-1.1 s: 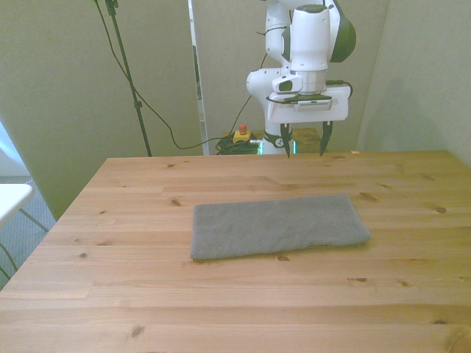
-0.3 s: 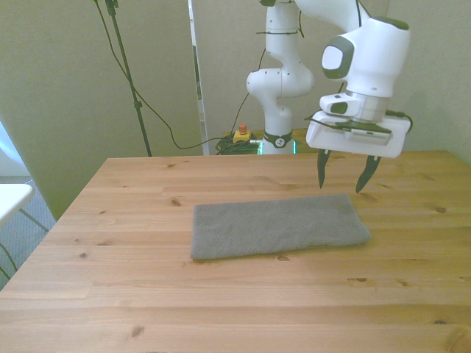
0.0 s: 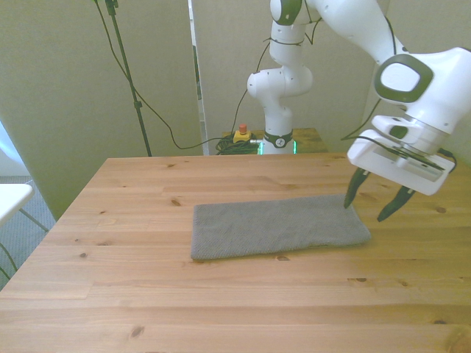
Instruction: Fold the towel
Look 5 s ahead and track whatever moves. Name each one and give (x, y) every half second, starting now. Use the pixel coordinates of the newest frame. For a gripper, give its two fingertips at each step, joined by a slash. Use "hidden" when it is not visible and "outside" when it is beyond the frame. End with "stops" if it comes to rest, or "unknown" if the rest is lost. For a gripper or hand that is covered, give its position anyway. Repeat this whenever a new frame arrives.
gray towel: (277, 227) (277, 227) (277, 227) (277, 227) (277, 227) (278, 226) (278, 226) (278, 226) (265, 223) (251, 221) (238, 220)
gripper: (348, 205)/(379, 217) (353, 199)/(377, 214) (340, 201)/(362, 217) (324, 203)/(346, 220) (319, 205)/(342, 222) (330, 212)/(350, 225) (337, 214)/(348, 221) (343, 210)/(343, 210) (310, 189)/(310, 189) (273, 178)/(273, 178) (240, 185)/(240, 185)

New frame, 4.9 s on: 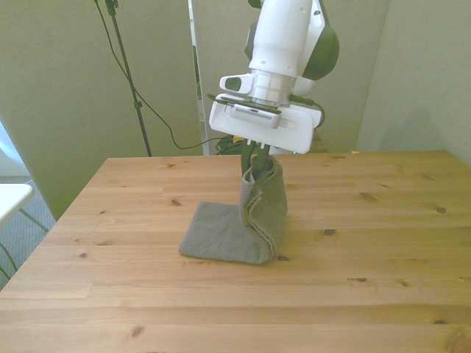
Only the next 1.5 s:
gray towel: (241, 219) (230, 221) (227, 224) (227, 227)
gripper: (248, 183)/(248, 183) (214, 195)/(214, 195) (210, 201)/(210, 201) (205, 196)/(219, 201)

